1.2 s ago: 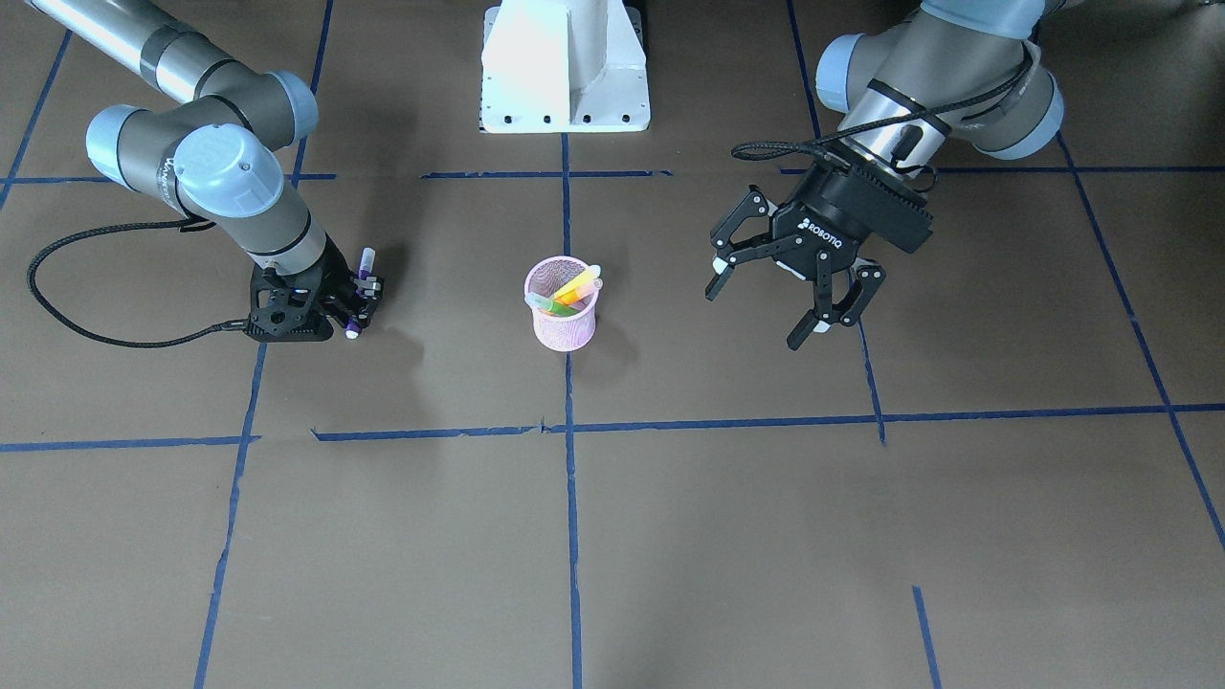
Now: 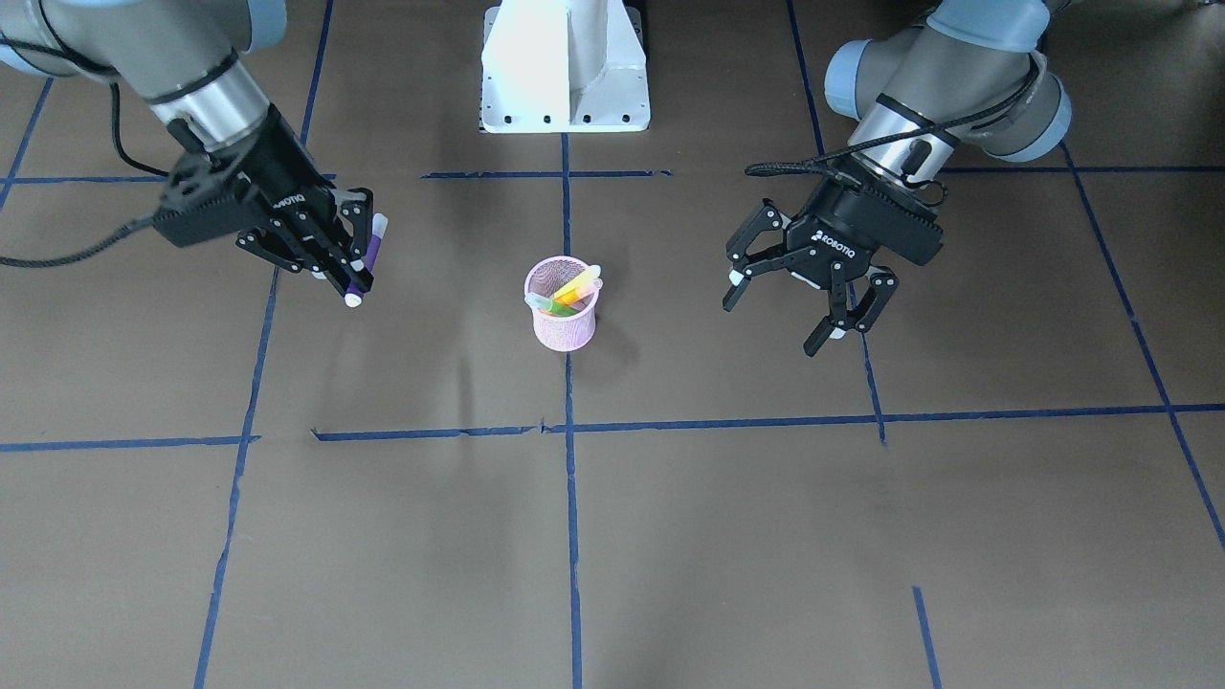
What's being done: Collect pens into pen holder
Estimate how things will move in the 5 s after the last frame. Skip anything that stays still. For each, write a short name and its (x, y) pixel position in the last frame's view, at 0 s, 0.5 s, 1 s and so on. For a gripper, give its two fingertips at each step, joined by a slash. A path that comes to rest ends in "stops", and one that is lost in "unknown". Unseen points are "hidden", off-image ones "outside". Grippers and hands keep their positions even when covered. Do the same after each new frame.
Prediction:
purple pen with white ends: (366, 260) (438, 245) (484, 251) (515, 268) (547, 286) (561, 295) stops
robot's left gripper: (803, 351)/(728, 310) (821, 355)/(747, 317) (855, 358)/(781, 325) (885, 357)/(814, 329) (899, 350)/(829, 324) (899, 350)/(829, 324) (898, 351)/(828, 325) (898, 350)/(828, 325) (952, 350)/(881, 326) (1040, 354)/(962, 332) (1102, 339)/(1022, 325)
robot's right gripper: (370, 290)/(355, 294) (439, 265)/(423, 270) (523, 249)/(507, 256) (564, 253)/(550, 260) (569, 279)/(556, 286) (571, 291)/(557, 297) (585, 280)/(554, 295) (605, 254)/(535, 290) (530, 270)/(453, 308) (224, 341)/(117, 366) outside

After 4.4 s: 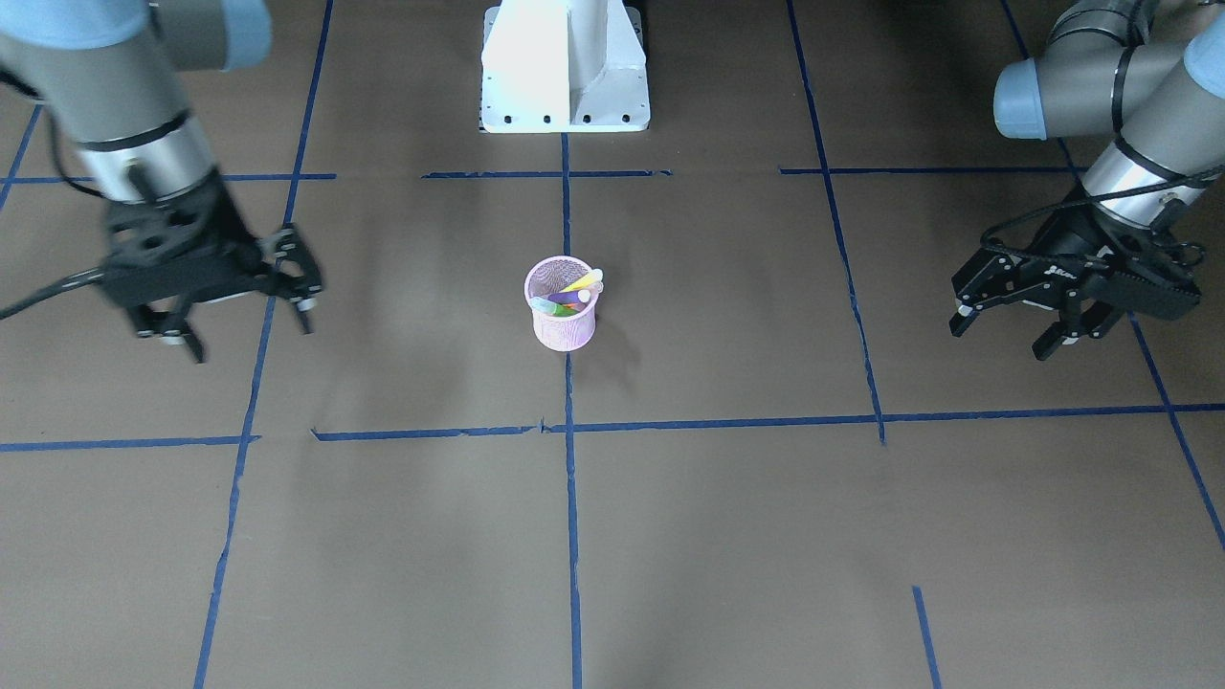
robot's left gripper: (1028, 354)/(952, 332) (1080, 343)/(1001, 327) (1167, 323)/(1086, 312) outside/(1194, 279) outside outside outside stops
robot's right gripper: (306, 330)/(209, 358) outside outside outside outside outside outside stops

